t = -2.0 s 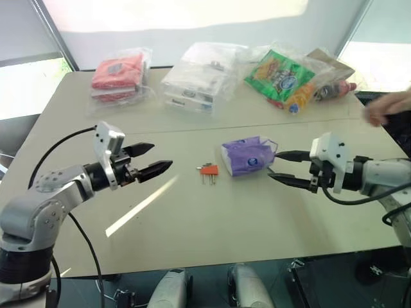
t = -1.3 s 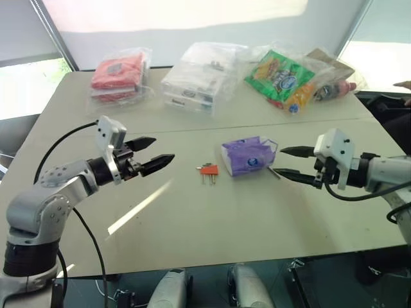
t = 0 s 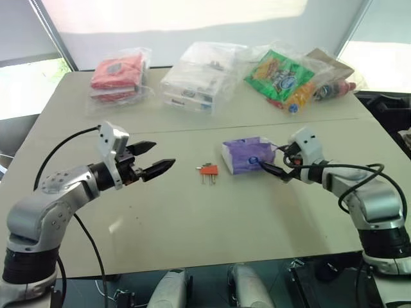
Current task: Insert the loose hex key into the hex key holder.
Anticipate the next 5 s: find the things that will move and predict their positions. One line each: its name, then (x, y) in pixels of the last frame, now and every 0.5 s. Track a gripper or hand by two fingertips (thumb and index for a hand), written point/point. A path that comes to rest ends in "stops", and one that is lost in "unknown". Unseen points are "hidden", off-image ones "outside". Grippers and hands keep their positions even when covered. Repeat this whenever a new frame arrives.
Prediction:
purple tissue pack: (249, 155) (264, 135) (280, 116) (330, 108) (373, 141) (373, 149) (374, 153) stops
orange hex key holder: (207, 171) (207, 171) (207, 171) (207, 171) (207, 171) (207, 171) (207, 171) (207, 171) (207, 171) (207, 169) (206, 163)
right gripper: (272, 148)/(258, 162) (282, 133)/(271, 144) (293, 118)/(284, 125) (334, 112)/(328, 116) (365, 130)/(355, 136) (317, 115)/(298, 126) (262, 124)/(247, 144) (224, 144)/(221, 167) (215, 152)/(214, 176) (210, 153)/(210, 175) (209, 152)/(209, 167)
human hand: outside outside outside (407, 130)/(399, 139) (405, 124)/(393, 128) (406, 126)/(395, 132) (406, 126)/(395, 134) (406, 126)/(393, 136) (407, 123)/(390, 134) (407, 123)/(389, 133) (404, 122)/(387, 131)

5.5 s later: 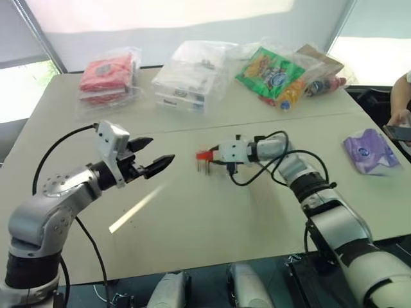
orange hex key holder: (204, 157) (195, 130) (191, 125) (193, 126) (194, 126) (187, 116) (189, 110) (189, 109) (190, 105) (196, 99) (199, 98)
L-shaped metal hex key: (266, 169) (266, 169) (266, 169) (266, 169) (266, 169) (266, 169) (266, 169) (264, 168) (249, 138) (215, 65) (207, 62)
left gripper: (153, 139)/(175, 155) (179, 120)/(198, 138) (186, 113)/(203, 131) (193, 119)/(199, 124) (195, 120)/(200, 124) (189, 112)/(193, 115) (191, 107)/(195, 110) (191, 105)/(195, 109) (192, 102)/(195, 105) (196, 95)/(200, 98) (199, 94)/(203, 98)
right gripper: (208, 151)/(208, 160) (202, 122)/(203, 135) (199, 115)/(200, 130) (200, 115)/(200, 130) (202, 105)/(199, 133) (254, 128)/(243, 154) (264, 154)/(254, 173) (259, 161)/(255, 166) (247, 127)/(244, 130) (217, 47)/(214, 50) (209, 45)/(206, 48)
human hand: (401, 120)/(385, 129) (395, 119)/(382, 126) (395, 119)/(382, 126) (395, 120)/(382, 126) (395, 119)/(385, 131) (402, 122)/(389, 133) (403, 124)/(392, 135) (403, 124)/(391, 136) (404, 124)/(391, 135) (408, 124)/(390, 130) (407, 124)/(390, 130)

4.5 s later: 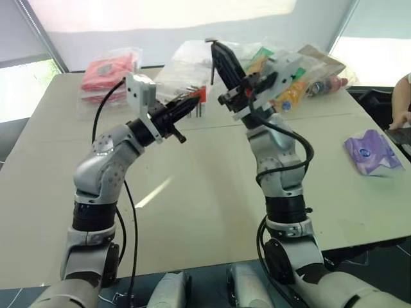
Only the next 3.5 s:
orange hex key holder: (196, 98) (199, 98) (200, 98) (200, 99) (216, 114) (239, 148) (233, 170) (229, 171)
L-shaped metal hex key: (213, 60) (207, 62) (207, 65) (208, 92) (222, 115) (244, 150) (237, 170) (234, 171)
left gripper: (196, 94)/(200, 98) (200, 94)/(204, 98) (200, 94)/(204, 98) (200, 95)/(204, 98) (215, 109)/(219, 112) (238, 142)/(241, 145) (234, 162)/(241, 163) (232, 161)/(247, 159)
right gripper: (215, 42)/(212, 45) (209, 45)/(205, 48) (208, 47)/(205, 50) (213, 64)/(195, 73) (268, 116)/(251, 128) (287, 132)/(269, 143) (283, 136)/(266, 147) (280, 136)/(263, 147)

